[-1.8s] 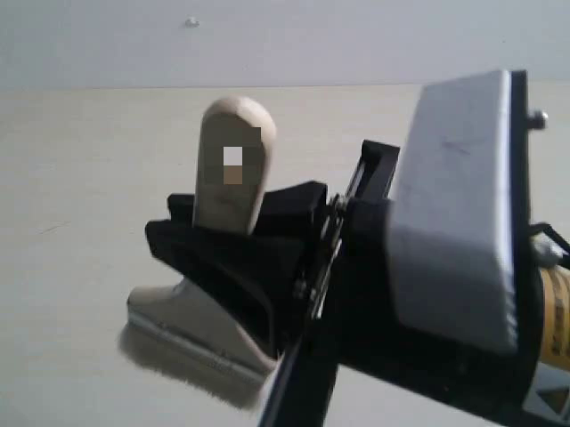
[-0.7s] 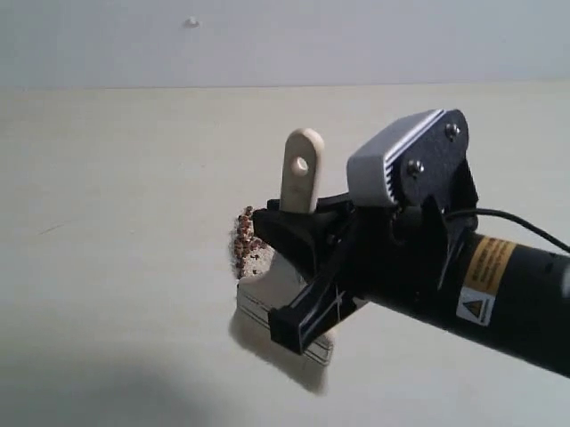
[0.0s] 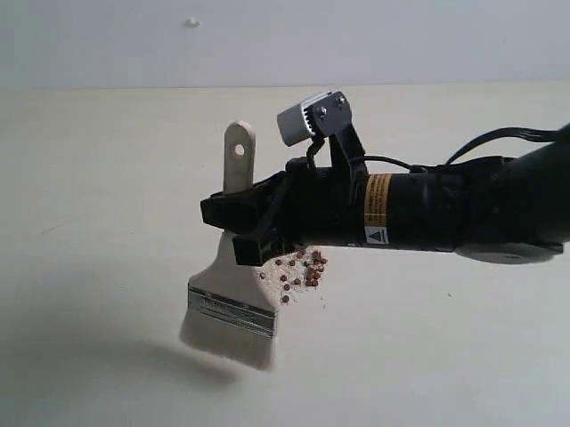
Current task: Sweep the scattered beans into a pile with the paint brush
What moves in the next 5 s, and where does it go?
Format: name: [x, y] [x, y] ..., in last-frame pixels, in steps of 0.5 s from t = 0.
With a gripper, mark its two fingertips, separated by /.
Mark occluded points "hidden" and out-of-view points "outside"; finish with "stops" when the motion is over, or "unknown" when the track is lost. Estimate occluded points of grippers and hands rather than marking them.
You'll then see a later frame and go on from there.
wooden paint brush: [232, 267] [249, 238] [239, 190] [228, 157] [227, 183] [251, 185] [229, 181] [241, 207] [266, 183] [317, 171] [353, 202]
robot's right gripper: [199, 210]/[206, 205] [222, 184]/[227, 181] [227, 150]/[233, 148] [215, 79]/[221, 79] [246, 120]/[255, 123] [282, 118]/[291, 122] [240, 125]/[248, 129] [265, 143]/[273, 146] [285, 128]/[293, 131] [306, 59]/[317, 58] [325, 161]/[334, 160]

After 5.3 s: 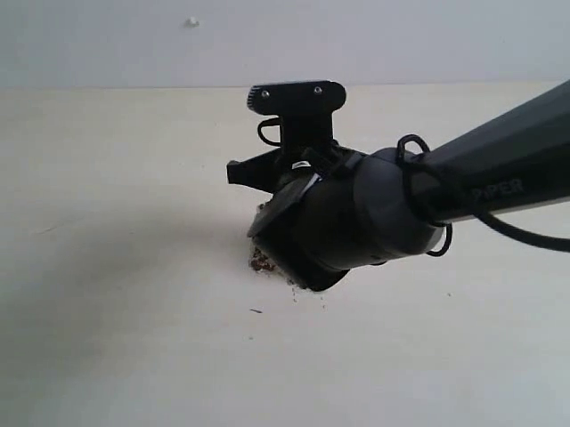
wooden paint brush: [312, 209] [319, 177] [326, 144] [302, 133] [277, 172] [267, 176] [251, 144] [245, 132] [252, 157] [249, 194] [265, 149]
robot's right gripper: [302, 152]/[311, 152] [294, 144]/[303, 144] [302, 83]/[312, 80] [259, 100]/[266, 93] [231, 148]/[236, 141] [223, 157]/[228, 150] [215, 112]/[220, 104] [197, 115]/[200, 106] [209, 144]/[211, 135] [204, 192]/[204, 183] [214, 137]/[216, 128]

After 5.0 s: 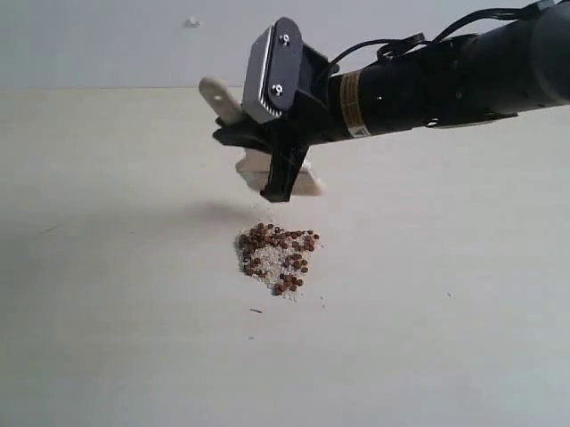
wooden paint brush: [265, 149] [343, 169] [310, 169] [288, 121] [251, 141] [254, 169] [265, 157] [344, 159] [430, 206] [407, 241] [377, 266]
robot's right gripper: [214, 137]/[216, 128] [310, 122]/[317, 118] [271, 139]/[278, 137] [262, 65]/[269, 58] [213, 126]/[216, 118] [199, 181]/[200, 173] [210, 163]/[211, 155] [324, 45]/[333, 42] [391, 167]/[399, 165] [353, 180]/[359, 181] [340, 210]/[344, 214]

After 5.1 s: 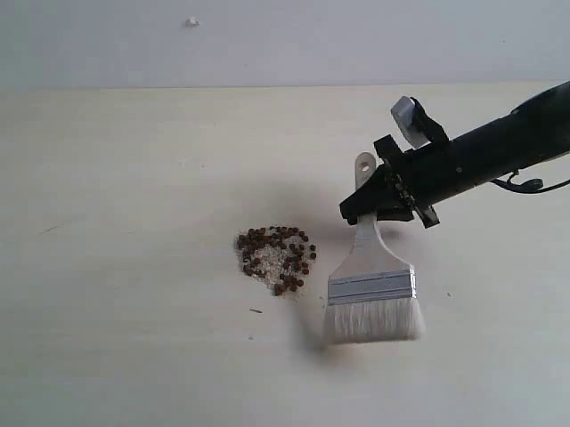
wooden paint brush: [371, 270] [389, 287] stops
robot's right gripper: [340, 213]/[344, 217] [354, 234]/[359, 238] [356, 234]/[364, 240] [375, 206]/[394, 212] [460, 123]/[460, 123] outside outside outside stops

